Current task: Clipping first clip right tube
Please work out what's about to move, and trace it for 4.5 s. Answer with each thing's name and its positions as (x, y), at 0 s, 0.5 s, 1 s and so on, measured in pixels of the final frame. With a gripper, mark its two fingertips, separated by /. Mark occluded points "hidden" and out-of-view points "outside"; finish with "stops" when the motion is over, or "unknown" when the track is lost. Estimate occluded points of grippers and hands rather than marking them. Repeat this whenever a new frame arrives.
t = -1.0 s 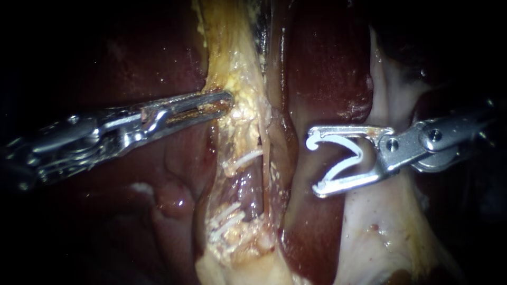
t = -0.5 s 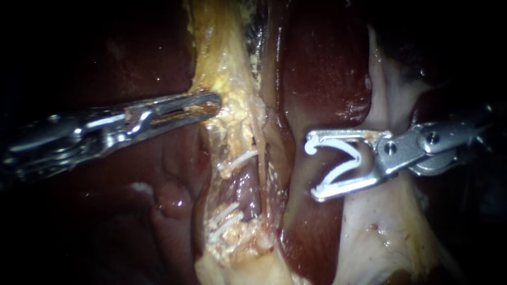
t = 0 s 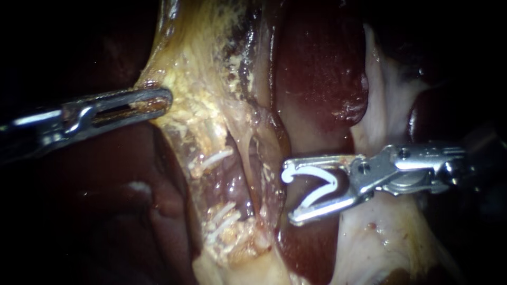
white surgical clip: (311, 188) (292, 188) (276, 187) (259, 192) (251, 201) (244, 211) (243, 218) (249, 222) stops
yellowish gallbladder with ducts: (213, 90) (207, 91) stops
left gripper: (170, 94)/(169, 104) (166, 98)/(164, 108) (162, 101)/(160, 110) stops
right gripper: (284, 165)/(292, 221) (266, 167)/(273, 218) (253, 168)/(257, 214) (238, 176)/(242, 220) (228, 188)/(236, 230) (219, 199)/(232, 241) (216, 209)/(232, 249) (222, 215)/(239, 253) (223, 217)/(239, 253) (224, 221)/(233, 241)

